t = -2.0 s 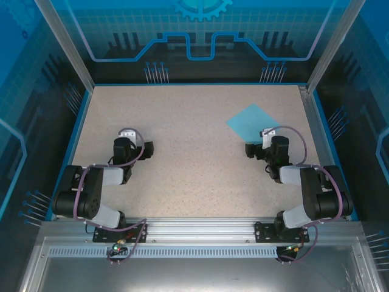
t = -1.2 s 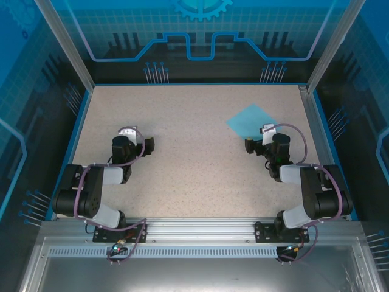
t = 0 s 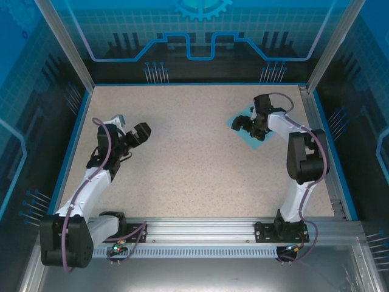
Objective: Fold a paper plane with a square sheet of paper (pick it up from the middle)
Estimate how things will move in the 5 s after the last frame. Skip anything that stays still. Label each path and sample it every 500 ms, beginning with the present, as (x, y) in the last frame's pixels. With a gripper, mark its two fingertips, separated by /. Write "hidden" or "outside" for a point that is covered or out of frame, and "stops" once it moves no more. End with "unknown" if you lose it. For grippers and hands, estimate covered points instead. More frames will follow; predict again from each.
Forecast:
light blue square paper sheet: (253, 125) (251, 126) (229, 136) (223, 143) (220, 150) (218, 157) (220, 158) (223, 159) (222, 160) stops
robot's left gripper: (132, 135)/(147, 127) (141, 140)/(155, 132) (160, 148)/(175, 142) (171, 151)/(185, 147) (172, 150)/(186, 145) (172, 149)/(187, 145) (172, 148)/(187, 144) (172, 148)/(187, 144) (169, 147)/(184, 142) (167, 147)/(182, 142) (166, 147)/(181, 142)
robot's right gripper: (235, 129)/(251, 136) (231, 137)/(247, 144) (205, 143)/(222, 151) (228, 128)/(243, 135) (229, 143)/(245, 152) (214, 144)/(232, 149) (206, 139)/(221, 140) (222, 141)/(236, 149) (217, 140)/(236, 144) (208, 156)/(225, 156) (202, 155)/(219, 153)

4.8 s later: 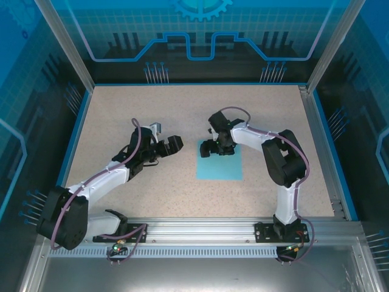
light blue square paper sheet: (219, 160) (219, 160) (218, 159) (218, 159) (218, 159) (218, 159) (218, 159) (218, 159) (218, 159) (218, 159) (210, 154)
robot's left gripper: (166, 147)/(181, 142) (163, 146)/(179, 140) (168, 150)/(183, 145) (172, 151)/(186, 145) stops
robot's right gripper: (205, 156)/(221, 154) (205, 145)/(226, 141) (211, 157)/(231, 156) (207, 157)/(228, 156) (207, 160)/(227, 159) (206, 158)/(227, 158) (207, 159)/(227, 159) (207, 159)/(226, 159) (207, 159)/(226, 159) (210, 158)/(223, 158) (210, 156)/(216, 156)

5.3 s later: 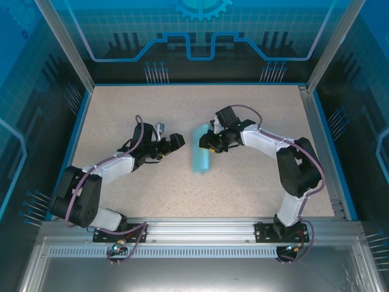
light blue square paper sheet: (201, 149) (201, 153) (208, 153) (215, 154) (215, 154) (216, 155) stops
robot's left gripper: (171, 150)/(184, 142) (177, 154)/(188, 146) (187, 157)/(198, 149) (199, 157)/(207, 152) (209, 155)/(212, 153) (210, 155)/(210, 155) (210, 155)/(210, 155) (209, 156)/(210, 156) (207, 158)/(211, 155) (195, 149)/(204, 145) (191, 152)/(200, 148)
robot's right gripper: (200, 147)/(206, 149) (201, 150)/(207, 154) (209, 149)/(218, 156) (215, 150)/(224, 157) (217, 151)/(226, 159) (224, 150)/(235, 158) (224, 155)/(232, 160) (221, 156)/(230, 162) (221, 158)/(230, 163) (219, 158)/(230, 162) (218, 158)/(230, 162)

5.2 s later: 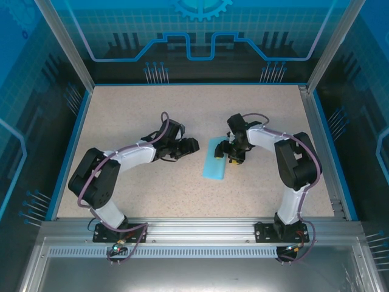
robot's left gripper: (188, 152)/(197, 148) (185, 151)/(195, 148) (189, 153)/(196, 150) (197, 152)/(201, 151) (206, 152)/(207, 152) (210, 156)/(210, 156) (209, 159)/(209, 159) stops
robot's right gripper: (218, 158)/(230, 162) (218, 159)/(231, 162) (218, 159)/(231, 163) (218, 159)/(231, 163) (219, 160)/(231, 163) (219, 160)/(231, 163) (219, 160)/(231, 163) (220, 156)/(233, 160) (219, 154)/(219, 154) (223, 162)/(223, 162) (224, 165)/(224, 165)

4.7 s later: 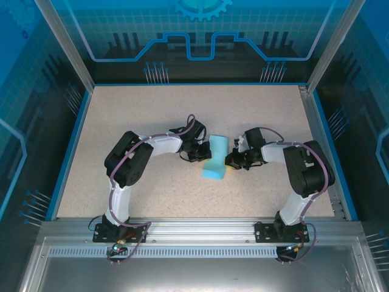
robot's right gripper: (225, 165)/(225, 165) (224, 164)/(224, 164) (223, 169)/(223, 169) (222, 166)/(222, 166) (222, 173)/(222, 174) (220, 174)/(221, 175) (221, 176)/(221, 176) (221, 180)/(221, 180) (222, 163)/(222, 163) (222, 168)/(222, 169) (223, 158)/(223, 158)

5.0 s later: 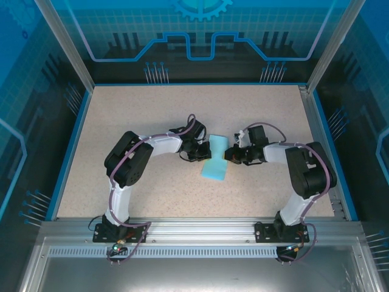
robot's right gripper: (223, 158)/(223, 158) (223, 158)/(224, 158) (224, 153)/(224, 153) (225, 149)/(225, 149) (226, 147)/(227, 147) (226, 140)/(226, 140) (226, 142)/(227, 143) (227, 142)/(228, 142) (228, 139)/(229, 140) (222, 160)/(222, 161) (219, 178)/(220, 178)

